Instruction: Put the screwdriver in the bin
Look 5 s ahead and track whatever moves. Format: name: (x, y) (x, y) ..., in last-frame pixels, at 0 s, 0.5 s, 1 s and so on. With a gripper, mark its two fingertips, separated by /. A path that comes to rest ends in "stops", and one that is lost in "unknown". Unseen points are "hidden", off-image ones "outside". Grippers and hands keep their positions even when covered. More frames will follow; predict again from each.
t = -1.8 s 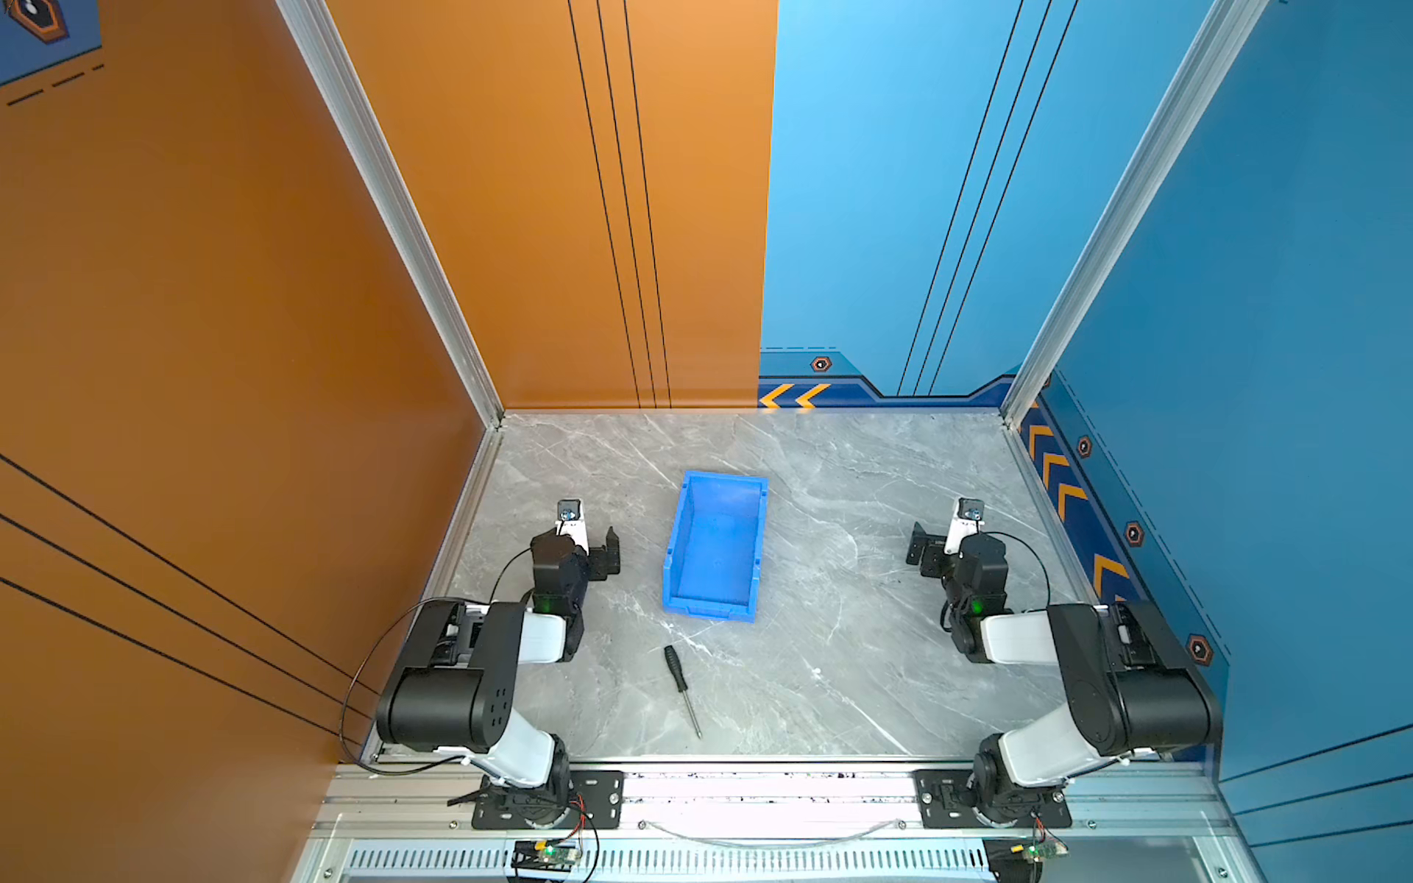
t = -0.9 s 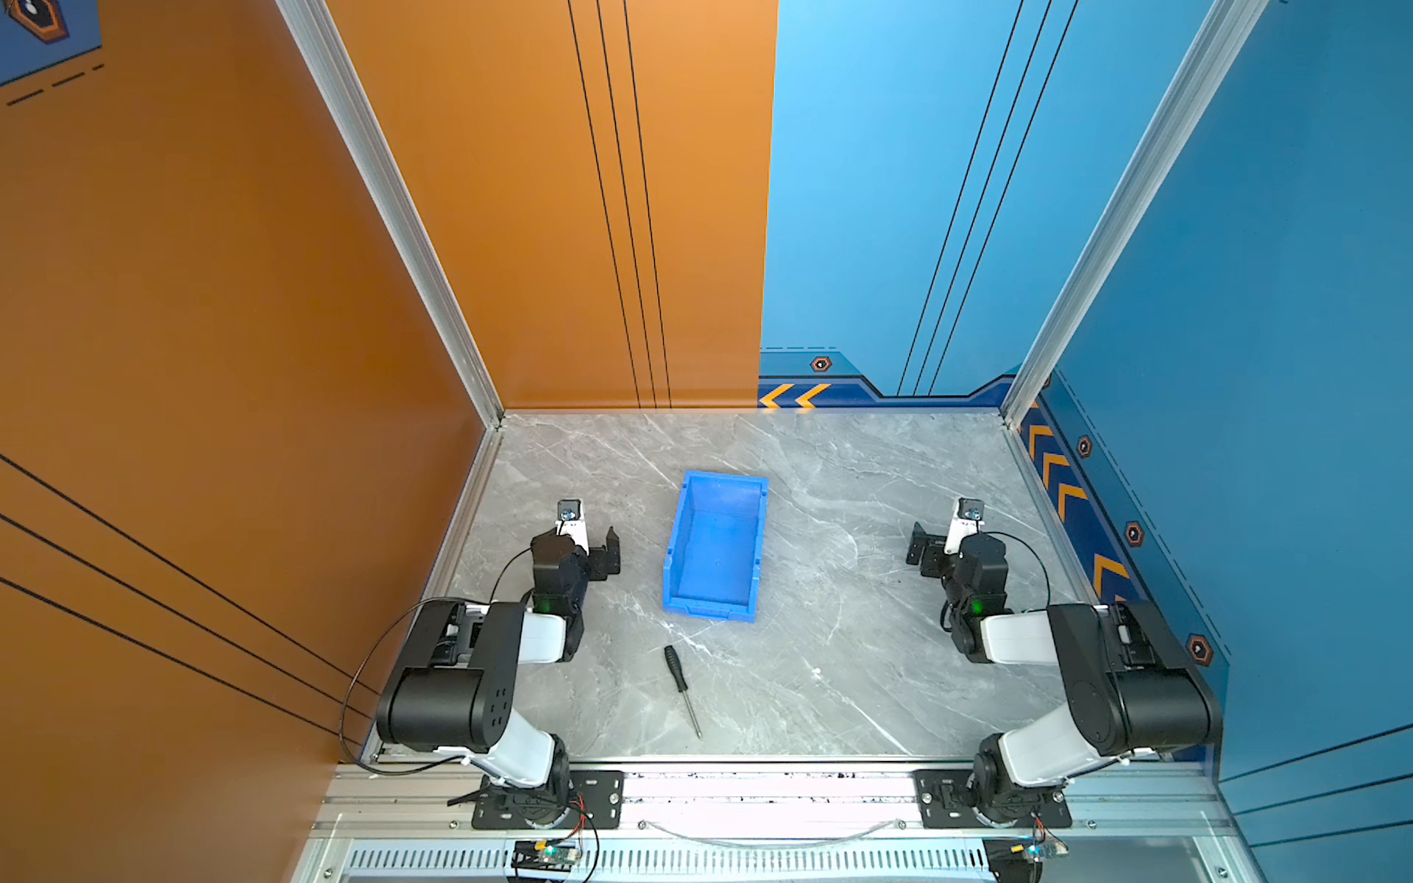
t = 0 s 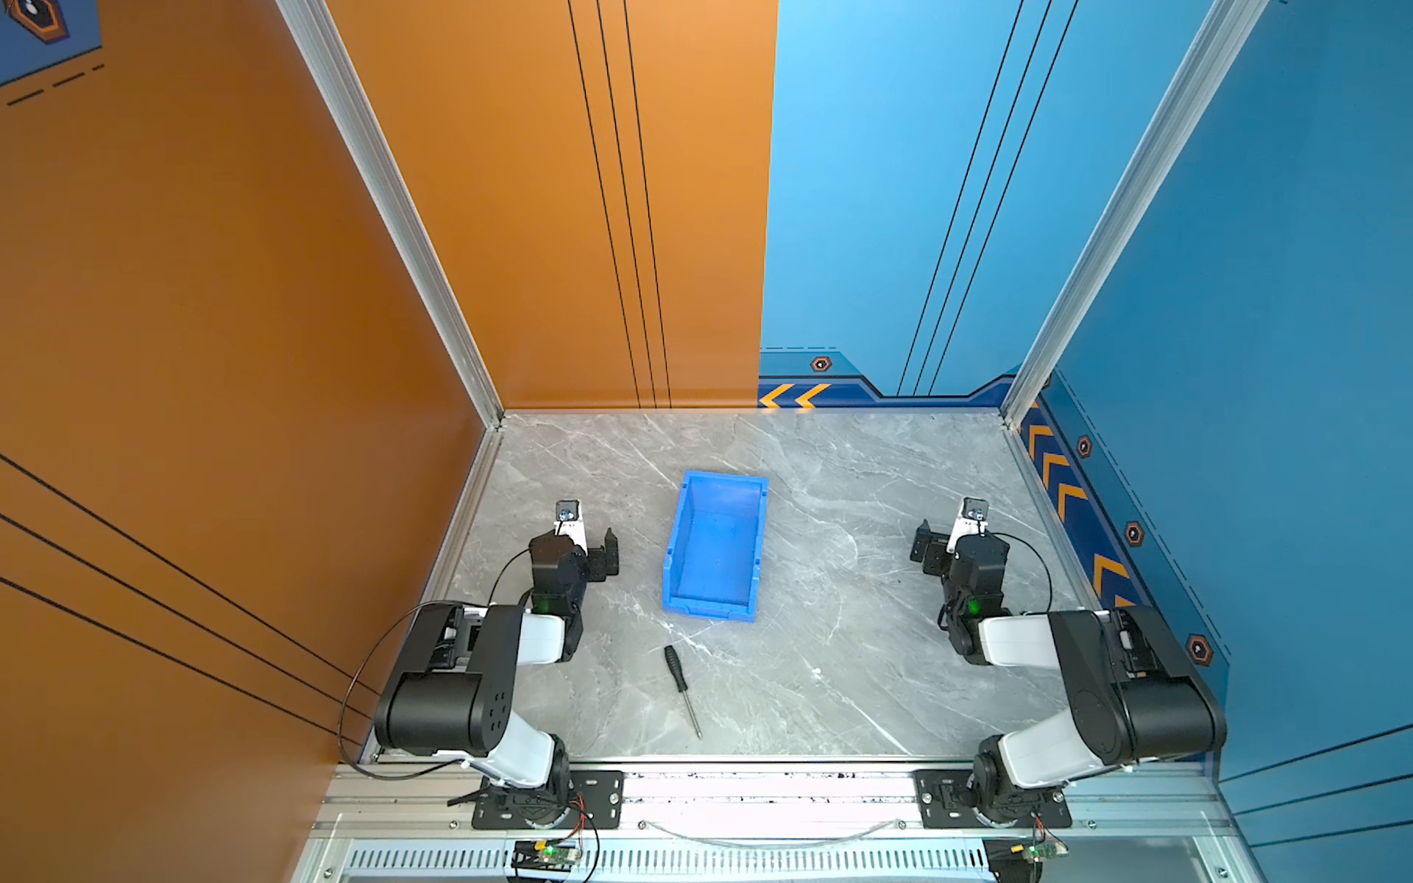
robot's left gripper: (558, 533)/(610, 532) (544, 532)/(599, 529) (558, 526)/(616, 522) (577, 568)/(634, 557) (589, 603)/(644, 583) (607, 645)/(662, 623) (632, 672)/(677, 658) (651, 671)/(688, 663) (662, 671)/(688, 665) stops
robot's right gripper: (925, 522)/(982, 532) (933, 498)/(994, 513) (877, 501)/(937, 513) (805, 548)/(864, 531) (758, 609)/(804, 564) (739, 679)/(766, 615) (732, 679)/(760, 616) (739, 677)/(768, 616) (748, 671)/(780, 613) (753, 672)/(785, 614) (758, 669)/(792, 612)

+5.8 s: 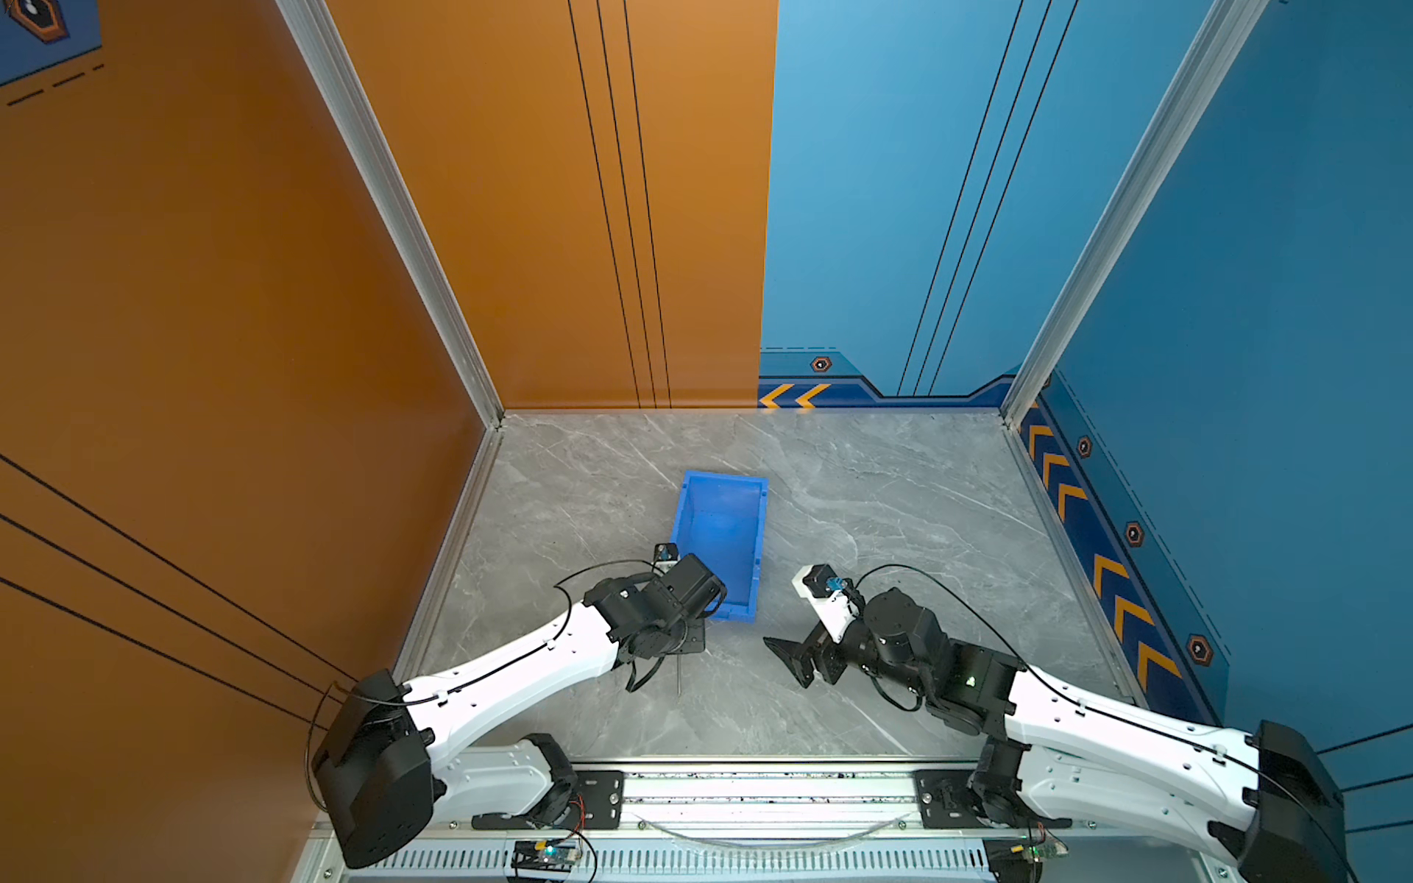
black-handled screwdriver: hidden hidden (684, 611) (706, 565) (720, 532) (726, 530) (726, 545) (726, 556) (729, 559) stops
robot's left gripper: (674, 629)/(684, 628) (674, 617)/(683, 618) (682, 596)/(691, 597) (709, 547)/(719, 549) (719, 513)/(728, 515) (724, 517)/(733, 518) (727, 536)/(735, 537) (725, 548)/(733, 548) (724, 554)/(732, 555) (722, 544)/(743, 546) (670, 548)/(729, 553)
robot's right gripper: (766, 640)/(804, 592) (762, 619)/(800, 575) (761, 613)/(798, 571) (769, 606)/(808, 564) (778, 605)/(819, 565) (785, 600)/(828, 563) (785, 602)/(828, 565) (787, 601)/(830, 563) (798, 597)/(842, 560) (824, 599)/(869, 563) (883, 600)/(940, 582)

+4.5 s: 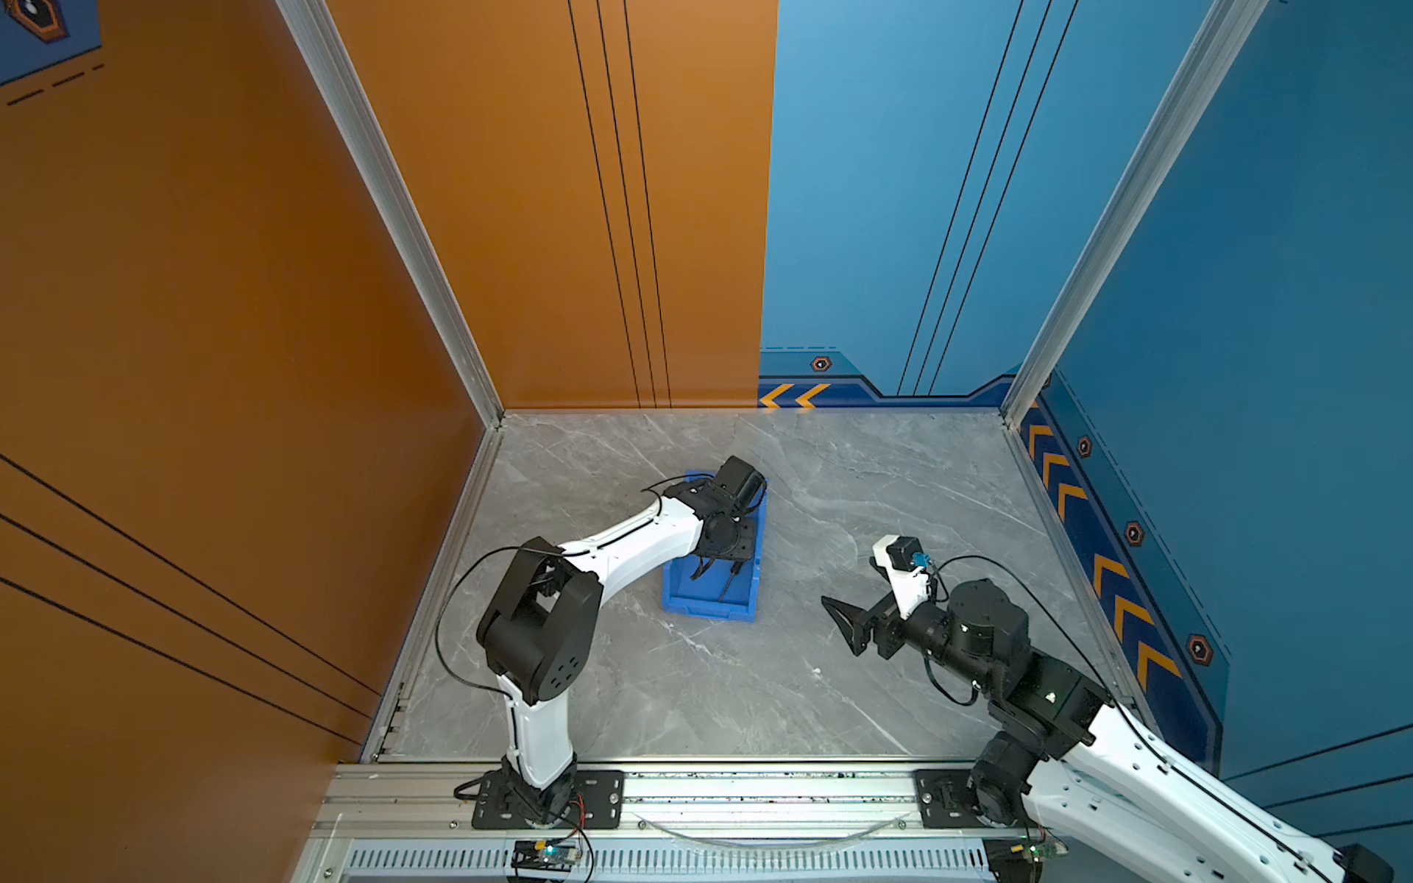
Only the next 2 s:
robot's left gripper: (722, 544)/(743, 546) (670, 548)/(729, 553) (587, 582)/(648, 582) (552, 571)/(611, 570) (550, 550)/(605, 550)
robot's right gripper: (824, 599)/(869, 563) (883, 600)/(940, 582) (926, 584)/(993, 586) (938, 586)/(1002, 590) (933, 564)/(991, 571)

